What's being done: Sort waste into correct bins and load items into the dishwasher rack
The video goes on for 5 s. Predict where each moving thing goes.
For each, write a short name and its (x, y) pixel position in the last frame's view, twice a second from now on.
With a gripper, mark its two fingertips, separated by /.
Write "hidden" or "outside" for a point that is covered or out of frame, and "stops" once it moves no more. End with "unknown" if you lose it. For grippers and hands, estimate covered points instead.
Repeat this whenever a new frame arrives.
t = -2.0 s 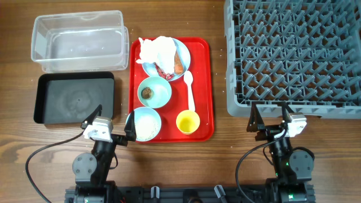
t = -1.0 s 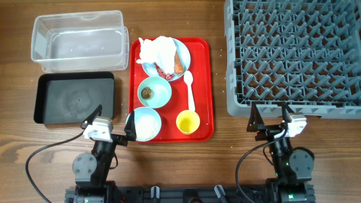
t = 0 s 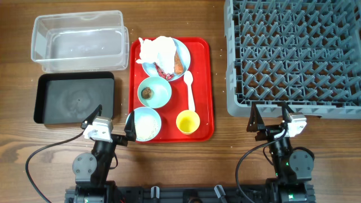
crumpled white napkin: (159, 52) (159, 52) (159, 52) (159, 52) (159, 52) (159, 52) (159, 52) (170, 52) (162, 54) (161, 48) (158, 42)
red wrapper: (164, 72) (164, 72) (164, 72) (164, 72) (164, 72) (164, 72) (164, 72) (172, 73) (161, 71) (155, 67) (152, 63)
carrot: (176, 58) (176, 58) (176, 58) (176, 58) (176, 58) (176, 58) (176, 58) (190, 59) (187, 58) (184, 58) (183, 58)
light blue plate: (166, 59) (166, 59) (166, 59) (166, 59) (166, 59) (166, 59) (166, 59) (179, 60) (177, 59) (174, 58) (173, 59)
robot's left gripper: (102, 106)/(132, 110) (102, 106)/(132, 110) (88, 98)/(122, 102) (76, 64)/(112, 63) (91, 63)/(122, 59) (126, 41)/(153, 40) (142, 53)/(166, 54) (157, 60)/(170, 61) (152, 60)/(156, 61) (151, 51)/(153, 52) (151, 53)/(151, 53)
robot's right gripper: (254, 104)/(282, 103) (258, 103)/(286, 103) (291, 97)/(326, 101) (290, 72)/(331, 74) (250, 46)/(281, 44) (241, 55)/(268, 57) (241, 59)/(268, 61) stops

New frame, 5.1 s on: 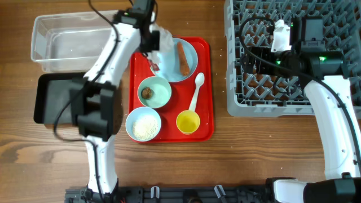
crumpled white napkin: (158, 41) (94, 11) (83, 32) (77, 45) stops
red wrapper: (152, 62) (98, 36) (94, 46) (91, 52) (91, 52) (91, 52) hidden (91, 52) stops
carrot: (183, 59) (183, 59) (183, 59) (183, 59) (183, 59) (179, 60) (143, 39) (74, 77) (69, 92) (78, 95) (78, 94)
robot's left gripper: (149, 46)/(149, 46) (62, 19)/(62, 19) (60, 43)/(80, 25) (110, 14)/(139, 10) (170, 53)/(192, 54) (179, 60)/(183, 60) (154, 33)/(158, 32) (56, 76)/(59, 73) (72, 105)/(78, 96) (55, 85)/(77, 65) (148, 79)/(170, 84)

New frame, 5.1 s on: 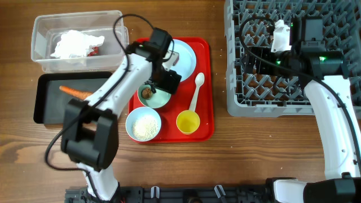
green bowl: (155, 92) (149, 90) (141, 79) (82, 86) (58, 90) (46, 86) (79, 85) (122, 85) (148, 86) stops
brown food lump: (147, 93) (143, 91) (137, 79) (80, 86) hidden (52, 110) stops
robot's left gripper: (155, 81)/(175, 88) (166, 94)/(168, 95) (161, 77)/(161, 77) (97, 75)/(97, 75) (63, 84)/(63, 84) (39, 80)/(39, 80) (108, 56)/(108, 56) (163, 74)/(163, 74) (155, 86)/(166, 91) (147, 109)/(163, 109) (158, 125)/(162, 124)

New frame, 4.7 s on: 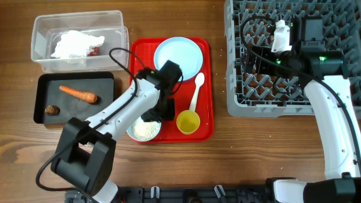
light blue bowl: (143, 124) (143, 121) (134, 109) (102, 101) (71, 92) (60, 81) (61, 81) (89, 92) (117, 102) (144, 113) (150, 114)
white rice: (146, 127) (145, 125) (136, 113) (103, 108) (70, 103) stops
robot's left gripper: (153, 120)/(167, 119) (159, 125)/(160, 125) (155, 103)/(155, 103) (93, 72)/(93, 72) (76, 83)/(76, 83) (56, 74)/(56, 74) (55, 73)/(55, 73) (83, 68)/(83, 68) (152, 98)/(152, 97) (162, 114)/(162, 114) (167, 120)/(167, 120)

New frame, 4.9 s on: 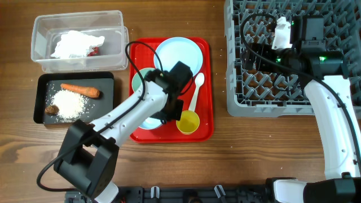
yellow cup: (188, 122) (190, 122) (190, 122) (190, 122) (190, 122) (193, 117) (183, 71) (176, 53) (172, 45) stops
robot's left gripper: (167, 117)/(167, 117) (157, 119)/(172, 121) (165, 100)/(184, 103) (174, 108)/(188, 112) (178, 114)/(185, 117) (186, 115)/(186, 115) (172, 72)/(172, 72) (163, 51)/(163, 51) (163, 44)/(163, 44) (163, 44)/(163, 44) (166, 44)/(166, 44)
robot's right gripper: (242, 56)/(268, 59) (241, 56)/(268, 59) (242, 55)/(268, 58) (242, 55)/(268, 58) (242, 55)/(269, 58) (242, 55)/(269, 58) (239, 47)/(265, 49) (205, 43)/(217, 32) (189, 51)/(192, 35) (191, 48)/(189, 31) (182, 51)/(180, 38)

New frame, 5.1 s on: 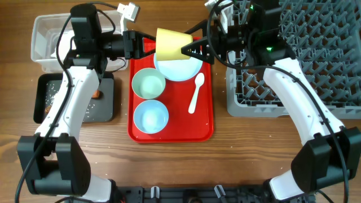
yellow cup: (174, 45) (177, 42) (213, 25) (240, 56) (267, 81) (262, 90) (260, 89) (259, 92) stops
robot's left gripper: (166, 45)/(166, 45) (166, 44)/(166, 44) (164, 42)/(166, 41) (147, 55)/(158, 48) (143, 59)/(155, 52) (143, 59)/(155, 52) (143, 59)/(155, 52) (143, 59)/(155, 52) (141, 65)/(157, 58) (136, 81)/(154, 77) (93, 73)/(117, 64)
robot's right gripper: (182, 51)/(180, 39) (185, 47)/(185, 37) (221, 28)/(225, 27) (248, 51)/(263, 57) (261, 77)/(279, 82) (257, 79)/(274, 83) (256, 78)/(273, 83) (252, 81)/(273, 87) (250, 55)/(275, 61) (207, 49)/(230, 47) (168, 68)/(185, 68)

